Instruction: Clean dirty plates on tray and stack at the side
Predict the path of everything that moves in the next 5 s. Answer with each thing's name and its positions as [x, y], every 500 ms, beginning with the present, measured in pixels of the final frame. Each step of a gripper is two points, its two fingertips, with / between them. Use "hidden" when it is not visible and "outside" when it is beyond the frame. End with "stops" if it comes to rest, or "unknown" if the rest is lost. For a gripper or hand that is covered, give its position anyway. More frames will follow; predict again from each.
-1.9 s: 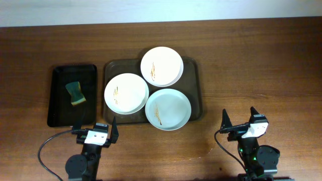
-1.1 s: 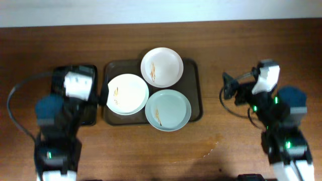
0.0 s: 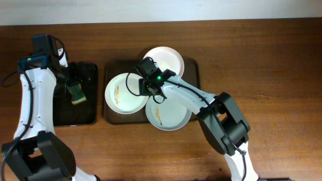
green and yellow sponge: [75, 94] [76, 93] [97, 95] [118, 97] [119, 91] [112, 93] [126, 85] [124, 96] [110, 87] [94, 73] [80, 62]
cream white plate: [126, 94] [126, 91] [127, 91] [128, 90] [127, 87] [127, 90] [126, 91] [127, 93] [130, 83] [133, 71] [139, 66]
robot's left gripper: [62, 87]/[86, 77] [74, 97]/[87, 92] [97, 82]/[97, 82] [119, 102]/[119, 102] [121, 93]/[121, 93] [111, 97]/[111, 97] [126, 100]/[126, 100] [111, 103]/[111, 103] [111, 83]/[111, 83] [81, 62]/[81, 62] [81, 62]/[81, 62]
robot's right gripper: [144, 89]/[149, 89] [146, 90]/[146, 90] [147, 89]/[148, 89] [148, 89]/[148, 89] [148, 88]/[148, 88] [147, 88]/[147, 88] [147, 89]/[147, 89] [147, 89]/[147, 89] [147, 90]/[147, 90] [150, 64]/[150, 64] [144, 62]/[144, 62]

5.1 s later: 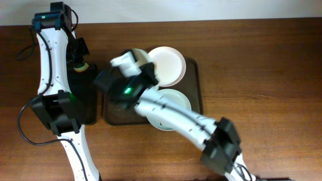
green and yellow sponge: [80, 62] [81, 61] [91, 59] [97, 59] [110, 68] [120, 77] [127, 86] [131, 93] [125, 90] [123, 88] [136, 92]
cream white plate: [142, 70] [242, 78] [241, 81] stops
pale blue plate: [168, 110] [168, 110] [168, 110] [156, 113] [141, 101] [131, 95] [132, 95] [132, 94] [132, 94] [132, 95] [131, 98]
robot's left gripper: [81, 63]/[81, 63] [81, 61]/[81, 61] [94, 60]/[94, 60] [99, 60]/[99, 60] [101, 65]/[101, 65] [128, 93]/[128, 93] [136, 85]/[136, 85] [142, 89]/[142, 89] [145, 97]/[145, 97] [115, 101]/[115, 101] [134, 91]/[134, 91]
robot's right gripper: [154, 64]/[154, 64] [266, 84]/[266, 84] [193, 93]/[204, 95] [175, 111]/[176, 111] [148, 102]/[155, 103] [154, 97]/[154, 97] [153, 98]/[153, 98] stops

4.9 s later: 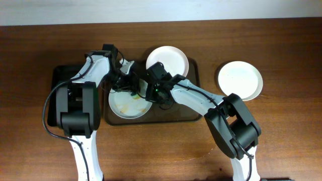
green and yellow sponge: [136, 89] [133, 103] [115, 101] [111, 67] [110, 60] [108, 58] [107, 57] [107, 57] [108, 57] [108, 58] [123, 72]
pale blue plate: [131, 98] [131, 98] [130, 99] [138, 95] [167, 78] [188, 69] [241, 72] [239, 77] stops
pale pink plate: [167, 66] [167, 66] [167, 66] [167, 66] [167, 66] [167, 66] [167, 66] [167, 66] [167, 66] [154, 82] [147, 85]
robot's left gripper: [139, 91]/[139, 91] [137, 106]/[137, 106] [118, 107]/[118, 107] [114, 69]/[114, 69] [116, 67]/[116, 67] [110, 60]/[110, 60] [110, 59]/[110, 59] [109, 60]/[109, 60] [110, 60]/[110, 60] [110, 60]/[110, 60] [133, 73]/[133, 73]
robot's right gripper: [152, 99]/[152, 99] [152, 99]/[152, 99] [151, 99]/[152, 99] [157, 96]/[158, 96] [202, 77]/[203, 77] [191, 75]/[191, 75] [272, 81]/[272, 81] [230, 55]/[241, 62] [186, 76]/[187, 76] [164, 87]/[172, 89] [166, 88]/[166, 88]

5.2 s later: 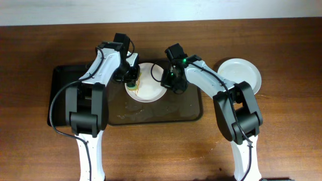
green and yellow sponge: [133, 81] [134, 75] [154, 80] [138, 87] [129, 89] [128, 77] [141, 74] [139, 82] [121, 81] [113, 55] [110, 51]
pale pink plate: [146, 82] [146, 82] [145, 81] [144, 84] [142, 86] [142, 82] [142, 85] [142, 83] [142, 85] [157, 71] [191, 69]
robot's left gripper: [135, 83]/[135, 83] [134, 77]/[134, 77] [157, 83]/[157, 83] [141, 90]/[141, 90] [131, 94]/[131, 94] [127, 82]/[127, 82] [141, 76]/[141, 76] [142, 84]/[142, 84] [122, 82]/[122, 82] [112, 50]/[112, 50] [112, 50]/[112, 50]
robot's right gripper: [166, 88]/[166, 88] [166, 88]/[166, 88] [165, 87]/[165, 87] [164, 88]/[164, 88] [162, 89]/[162, 89] [163, 88]/[163, 88] [162, 89]/[163, 89] [162, 89]/[163, 89] [162, 89]/[162, 89] [185, 74]/[185, 74] [186, 62]/[186, 62]

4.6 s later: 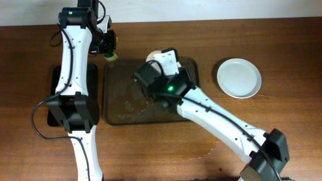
green and yellow sponge: [111, 50] [110, 51] [109, 52] [97, 68] [86, 84] [81, 90] stops
pale pink plate: [160, 68] [199, 69] [238, 70] [237, 73] [236, 75] stops
robot's left gripper: [112, 50]/[112, 50] [112, 51]/[112, 51] [110, 53]/[110, 53] [77, 74]/[77, 74] [67, 82]/[89, 74] [72, 39]/[99, 33] [72, 39]/[100, 33] [73, 40]/[100, 33] [73, 40]/[100, 33] [65, 32]/[95, 30] [68, 93]/[100, 95]
robot's right gripper: [183, 72]/[184, 71] [186, 63]/[186, 63] [263, 80]/[263, 80] [243, 76]/[261, 87] [248, 65]/[269, 75] [254, 73]/[288, 79] [256, 80]/[293, 81] [230, 109]/[259, 107] [227, 112]/[253, 110] stops

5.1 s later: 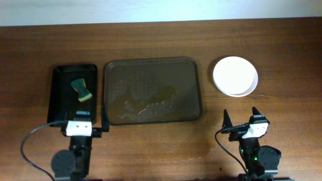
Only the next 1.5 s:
robot's left gripper: [70, 100]/[101, 102] [81, 113]/[109, 116] stops

